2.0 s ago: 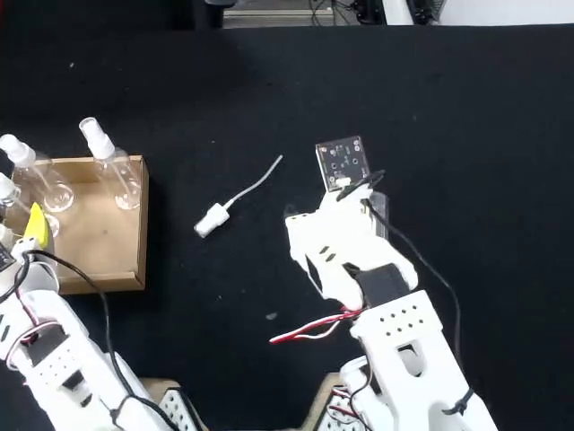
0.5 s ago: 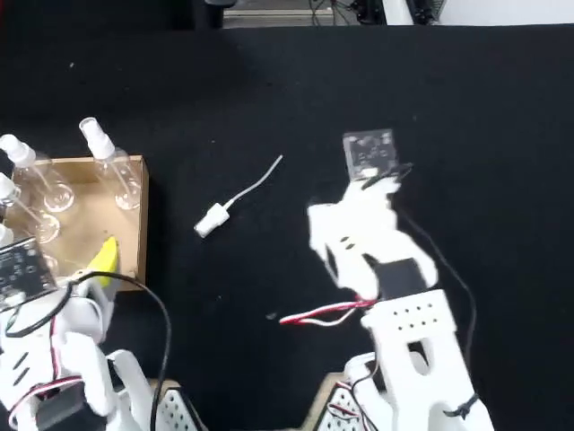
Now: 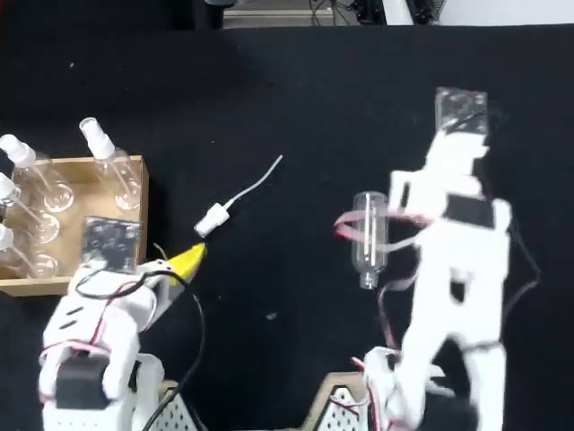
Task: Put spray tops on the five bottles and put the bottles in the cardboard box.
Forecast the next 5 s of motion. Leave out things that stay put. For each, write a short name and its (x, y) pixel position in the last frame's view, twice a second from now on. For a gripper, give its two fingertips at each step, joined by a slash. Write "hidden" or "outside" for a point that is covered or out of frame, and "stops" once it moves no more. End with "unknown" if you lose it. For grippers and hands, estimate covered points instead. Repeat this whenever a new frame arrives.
clear plastic bottle: (370, 238) (370, 238) (298, 249) (238, 256) (230, 262) (236, 257) (237, 255) (238, 254) (238, 254) (239, 254) (261, 246)
left gripper: (143, 241)/(205, 244) (165, 239)/(226, 253) (177, 229)/(232, 240) (195, 227)/(253, 239) (205, 247)/(238, 268) (233, 255)/(271, 289) (231, 253)/(266, 287) (221, 249)/(248, 279) (217, 245)/(231, 280) (216, 243)/(220, 282) (253, 242)/(261, 279)
right gripper: (404, 187)/(450, 184) (401, 215)/(439, 215) (323, 227)/(363, 215) (359, 222)/(399, 215) (376, 232)/(417, 227) (403, 246)/(442, 245) (413, 252)/(452, 253) (419, 256)/(457, 258) stops

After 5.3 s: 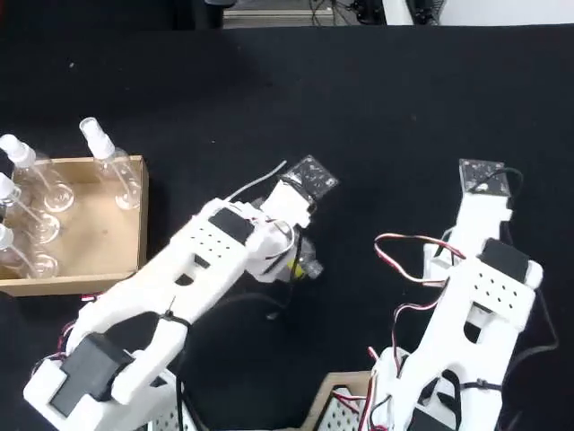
clear plastic bottle: (284, 239) (280, 243) (271, 253) (255, 270) (244, 285) (246, 291) (248, 295) (247, 294) (237, 287) (225, 283) (212, 305)
left gripper: (290, 240)/(302, 275) (294, 244)/(288, 278) (288, 250)/(276, 283) (272, 260)/(269, 294) (260, 267)/(265, 302) (260, 266)/(276, 297) (259, 265)/(284, 293) (255, 265)/(281, 293) (248, 264)/(273, 291) (238, 256)/(268, 279) (222, 279)/(250, 307)
right gripper: (422, 258)/(461, 260) (444, 268)/(481, 272) (448, 270)/(485, 274) (447, 267)/(484, 270) (446, 265)/(483, 268) (446, 265)/(483, 268) (446, 265)/(483, 268) (446, 265)/(483, 268) (445, 265)/(483, 267) (441, 262)/(479, 264) (440, 259)/(478, 261)

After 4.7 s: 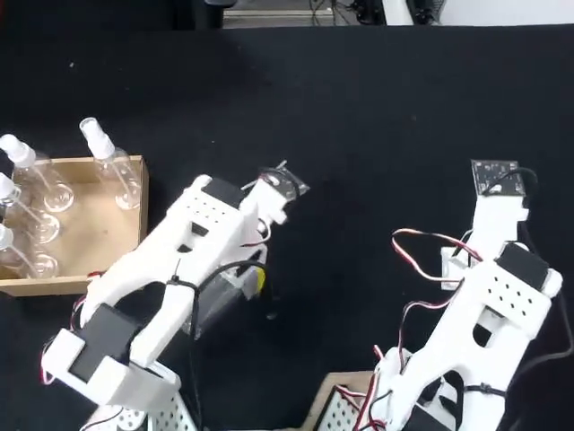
clear plastic bottle: (220, 297) (206, 310) (203, 315) (200, 320) (200, 320) (194, 295) (154, 281) (113, 274) (99, 275) (99, 278) (119, 275)
white spray top with tube: (224, 202) (224, 202) (224, 202) (224, 202) (224, 202) (224, 202) (224, 202) (224, 202) (224, 202) (226, 209) (286, 201)
left gripper: (231, 269)/(257, 295) (217, 286)/(245, 314) (214, 289)/(241, 318) (211, 293)/(238, 322) (211, 293)/(239, 322) (199, 256)/(235, 268) (145, 236)/(185, 238) (85, 228)/(127, 218) (63, 231)/(102, 216) (64, 233)/(104, 219) (93, 226)/(133, 219)
right gripper: (439, 260)/(477, 261) (440, 259)/(478, 260) (440, 259)/(478, 260) (440, 259)/(478, 260) (440, 259)/(478, 260) (395, 218)/(437, 211) (309, 229)/(338, 204) (235, 235)/(247, 197) (208, 233)/(203, 199) (205, 228)/(198, 207) (244, 182)/(258, 166)

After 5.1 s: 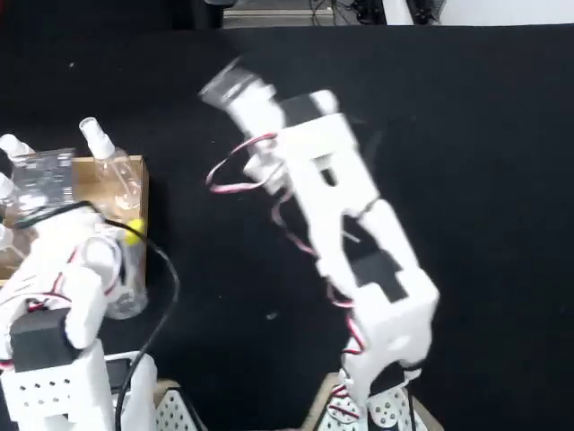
clear plastic bottle: (124, 274) (155, 229) (187, 183) (228, 175) (228, 175) (228, 175) hidden hidden hidden hidden hidden
white spray top with tube: (300, 199) (315, 126) (329, 52) (292, 38) (207, 49) (220, 59) (202, 77) (199, 89) (202, 98) (202, 100) (200, 105)
left gripper: (100, 224)/(141, 219) (135, 195)/(178, 197) (170, 166)/(215, 174) (212, 148)/(262, 164) stops
right gripper: (254, 171)/(274, 155) (282, 100)/(309, 88) (309, 29)/(345, 22) (272, 20)/(314, 4) (176, 22)/(220, 12) (189, 41)/(235, 28) (170, 65)/(214, 48) (167, 79)/(210, 60) (171, 90)/(211, 69) (170, 90)/(210, 68) (168, 96)/(207, 73)

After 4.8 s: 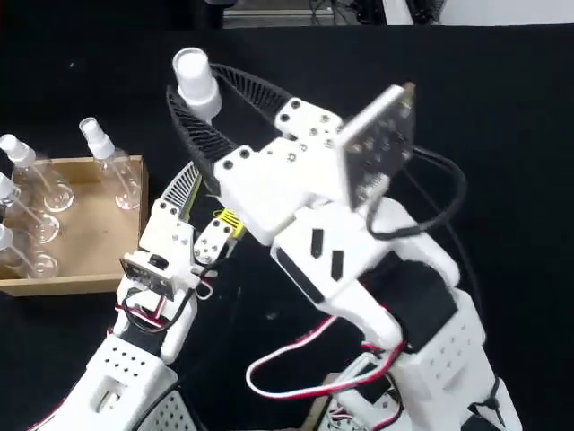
clear plastic bottle: hidden (228, 175) (228, 175) (229, 178) (195, 183) (132, 192) (77, 206) (88, 206) (98, 207) (107, 207) (107, 207)
white spray top with tube: (201, 97) (199, 116) (206, 150) (213, 170) (181, 168) (116, 171) (57, 182) (69, 183) (81, 184) (91, 185) (91, 185)
left gripper: (212, 148)/(262, 164) (212, 148)/(262, 164) (212, 148)/(262, 164) (212, 151)/(263, 167) (176, 161)/(228, 171) (109, 175)/(159, 173) (49, 187)/(96, 175) (61, 189)/(108, 181) (72, 191)/(119, 187) (82, 193)/(128, 191) (82, 193)/(128, 191)
right gripper: (168, 86)/(209, 64) (169, 110)/(204, 88) (185, 131)/(229, 94) (266, 155)/(310, 124) (303, 183)/(343, 165) (286, 207)/(327, 190) (272, 222)/(314, 203) stops

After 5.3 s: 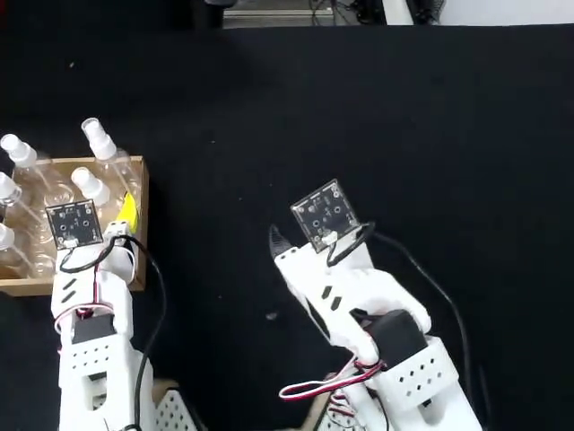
clear plastic bottle: (107, 207) (108, 209) (109, 240) (109, 238) (111, 242) (113, 245) stops
white spray top with tube: (91, 185) (91, 187) (88, 219) (88, 215) (88, 220) (88, 225) stops
left gripper: (82, 193)/(128, 191) (82, 195)/(130, 193) (74, 205)/(140, 203) (74, 205)/(140, 203) (76, 219)/(142, 217) (79, 232)/(143, 231) (81, 278)/(118, 279) (152, 265)/(187, 271) (186, 296)/(205, 304) (138, 292)/(154, 295) (128, 291)/(145, 292)
right gripper: (272, 224)/(314, 206) (272, 224)/(314, 206) (272, 224)/(314, 206) (272, 224)/(314, 206) (272, 224)/(314, 206) (272, 224)/(314, 206) (286, 224)/(310, 216) (353, 257)/(369, 254) (368, 278)/(380, 277) (368, 282)/(381, 281) (371, 284)/(384, 283)

